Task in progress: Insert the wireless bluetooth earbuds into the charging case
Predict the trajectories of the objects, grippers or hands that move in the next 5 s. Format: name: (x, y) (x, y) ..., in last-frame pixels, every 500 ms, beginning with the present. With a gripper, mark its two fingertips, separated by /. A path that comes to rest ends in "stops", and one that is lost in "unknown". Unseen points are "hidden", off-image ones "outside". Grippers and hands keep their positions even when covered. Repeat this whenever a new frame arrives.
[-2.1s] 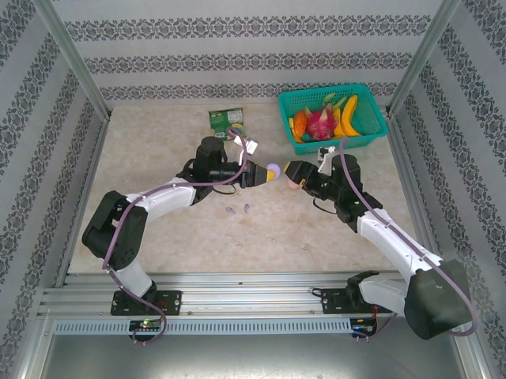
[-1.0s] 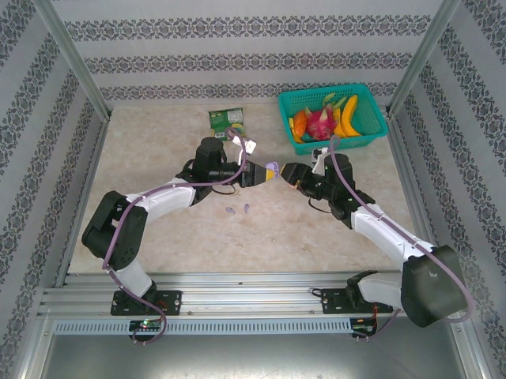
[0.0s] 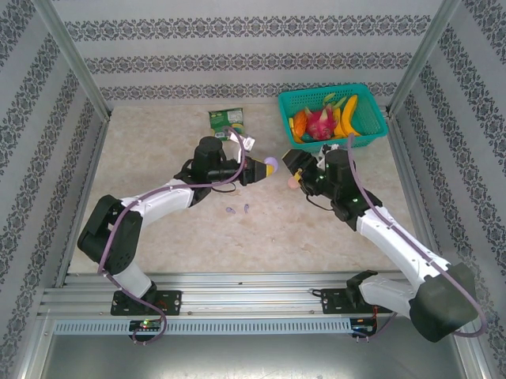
robot's right gripper: (284, 157)/(293, 172) (272, 154)/(280, 171) (269, 156)/(274, 169) (270, 157)/(274, 168) (270, 156)/(274, 167) (271, 157)/(276, 168) (271, 157)/(276, 168) (271, 156)/(275, 167) (270, 156)/(274, 167) (271, 152)/(277, 168) (301, 147)/(310, 158)

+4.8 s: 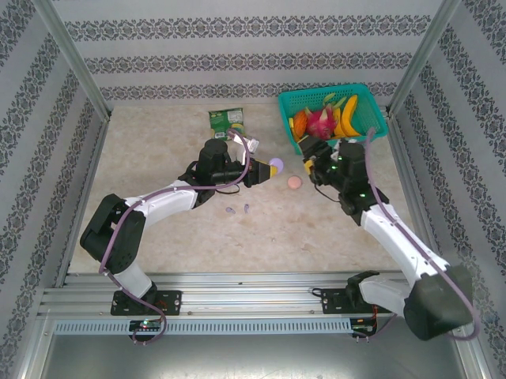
robot's right gripper: (298, 143)/(303, 160) (290, 159)/(300, 163) (276, 170)/(287, 173) (281, 172)/(291, 175) (285, 173)/(294, 176) (286, 172)/(291, 174) (283, 172)/(288, 174) (281, 171)/(286, 173) (280, 169)/(284, 170) (280, 170)/(281, 170) (278, 173)/(279, 173)

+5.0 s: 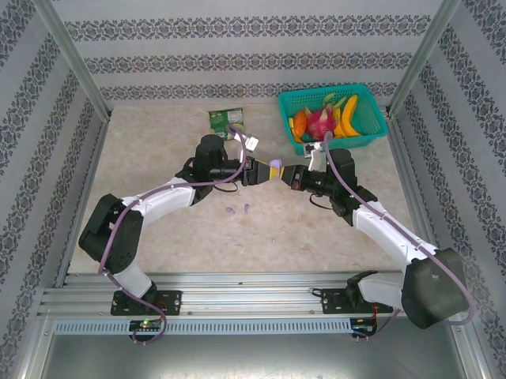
purple charging case: (275, 168) (276, 167) (277, 167) (272, 166) (268, 164) (265, 163) (264, 163) (264, 163) (259, 168) (238, 163) (221, 161)
robot's left gripper: (274, 170)/(277, 172) (268, 165)/(277, 172) (252, 145)/(267, 162) (249, 164)/(262, 175) (252, 163)/(262, 170) (255, 166)/(261, 172) (257, 169)/(262, 173) (259, 169)/(262, 172) (259, 176)/(261, 177) (238, 169)/(241, 171) (212, 166)/(216, 168)
robot's right gripper: (278, 173)/(279, 173) (281, 171)/(281, 171) (284, 168)/(285, 168) (285, 158)/(285, 157) (277, 160)/(278, 159) (271, 164)/(272, 163) (270, 163)/(270, 162) (269, 162)/(270, 162) (268, 166)/(282, 158) (284, 169)/(301, 169) (272, 200)/(287, 203)

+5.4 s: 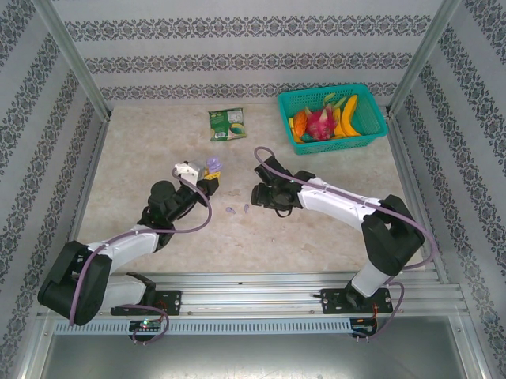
purple charging case: (213, 167) (212, 169) (214, 169) (214, 168) (213, 167) (212, 166) (213, 167) (215, 167) (226, 162) (239, 148) (250, 144)
robot's left gripper: (215, 170)/(219, 172) (213, 173)/(217, 176) (216, 174)/(219, 176) (214, 170)/(218, 173) (214, 170)/(218, 173) (214, 170)/(218, 173) (214, 170)/(218, 173) (216, 172)/(220, 175) (228, 168)/(231, 172) (241, 150)/(244, 155) (252, 148)/(255, 152)
robot's right gripper: (258, 199)/(273, 202) (253, 195)/(268, 197) (253, 197)/(266, 198) (248, 204)/(259, 205) (244, 205)/(255, 205) (245, 207)/(252, 207) (246, 206)/(250, 206) (250, 199)/(253, 199) (263, 166)/(266, 167) (283, 134)/(286, 134) (278, 131)/(281, 131)

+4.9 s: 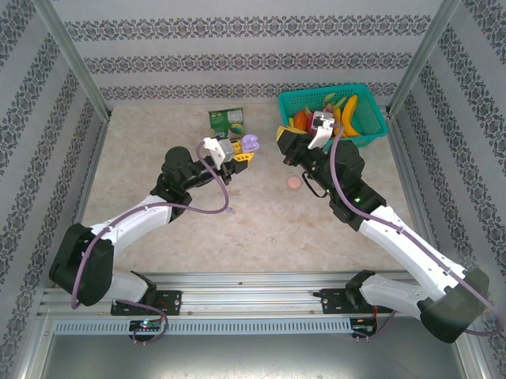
purple charging case: (250, 144) (251, 144) (252, 143) (252, 143) (252, 143) (252, 143) (252, 142) (250, 143) (239, 142) (219, 139) (207, 136)
purple earbud: hidden hidden (259, 141) (258, 142) (257, 143) (256, 143) (254, 142) (252, 143) (242, 143) (222, 141) (211, 137)
robot's left gripper: (250, 148)/(253, 153) (254, 147)/(257, 152) (254, 147)/(257, 152) (254, 147)/(257, 152) (254, 147)/(257, 152) (254, 147)/(256, 152) (253, 146)/(256, 151) (253, 147)/(256, 151) (241, 146)/(245, 151) (219, 143)/(224, 146) (209, 139)/(213, 142)
robot's right gripper: (280, 130)/(283, 130) (271, 130)/(273, 130) (263, 137)/(265, 137) (261, 139)/(263, 139) (261, 140)/(263, 140) (260, 141)/(262, 141) (257, 141)/(261, 140) (257, 142)/(264, 142) (275, 161)/(285, 163) (247, 210)/(259, 208) (229, 213)/(239, 208)

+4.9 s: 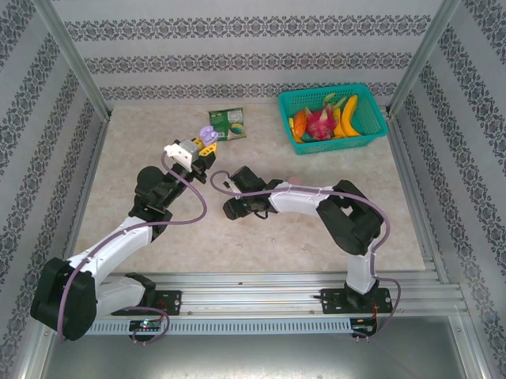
robot's right gripper: (229, 211)/(239, 206) (225, 212)/(235, 206) (226, 212)/(233, 207) (228, 210)/(231, 208) (241, 209)/(244, 207) (256, 195)/(258, 194) (259, 195)/(267, 193) (249, 226)/(259, 224) (244, 229)/(254, 227) (249, 219)/(259, 218) (250, 213)/(261, 213)

